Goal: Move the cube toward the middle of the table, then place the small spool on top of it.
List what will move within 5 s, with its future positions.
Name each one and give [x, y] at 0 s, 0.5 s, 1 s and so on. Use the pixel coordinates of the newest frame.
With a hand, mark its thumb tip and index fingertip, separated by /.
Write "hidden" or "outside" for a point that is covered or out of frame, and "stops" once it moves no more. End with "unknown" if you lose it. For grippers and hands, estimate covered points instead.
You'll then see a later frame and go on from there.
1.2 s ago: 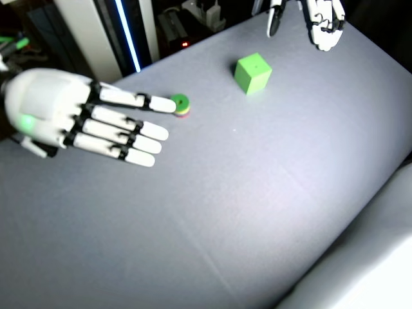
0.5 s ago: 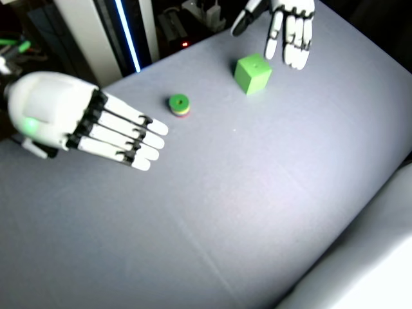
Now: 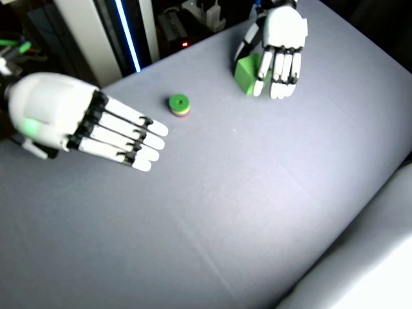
green cube: [252, 73] [258, 79] [262, 108] [250, 124] [244, 126] stops
left robot hand: [109, 108]/[166, 133] [111, 106]/[168, 131] [112, 109]/[168, 134] [118, 109]/[167, 133] [125, 107]/[169, 128] [151, 95]/[182, 109] [168, 90]/[191, 100] [172, 95]/[192, 103] [175, 100]/[192, 106] [175, 100]/[189, 107] [188, 103]/[201, 109]
right robot hand: [237, 60]/[256, 95] [250, 65]/[263, 98] [257, 90]/[268, 130] [245, 108]/[254, 146] [237, 108]/[255, 148] [249, 75]/[278, 97] [257, 51]/[293, 62] [259, 47]/[295, 55] [260, 42]/[297, 48] [260, 43]/[296, 49] [260, 43]/[295, 51]

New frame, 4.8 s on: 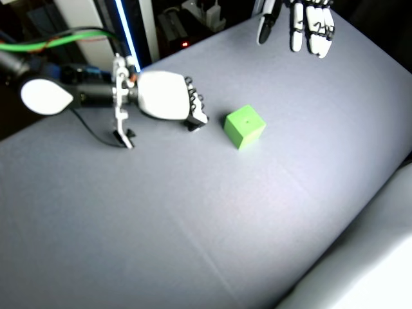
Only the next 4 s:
left robot hand: [175, 100]/[187, 107] [207, 106]/[222, 113] [250, 106]/[266, 113] [247, 109]/[262, 116] [244, 112]/[259, 119] [245, 112]/[265, 118] [247, 108]/[281, 111] [232, 97]/[281, 92] [216, 87]/[275, 75]
right robot hand: [260, 43]/[295, 50] [259, 44]/[294, 52] [260, 44]/[295, 52] [260, 44]/[296, 52] [261, 44]/[297, 52] [261, 44]/[296, 52] [261, 44]/[296, 53] [261, 40]/[303, 42] [261, 35]/[310, 32]

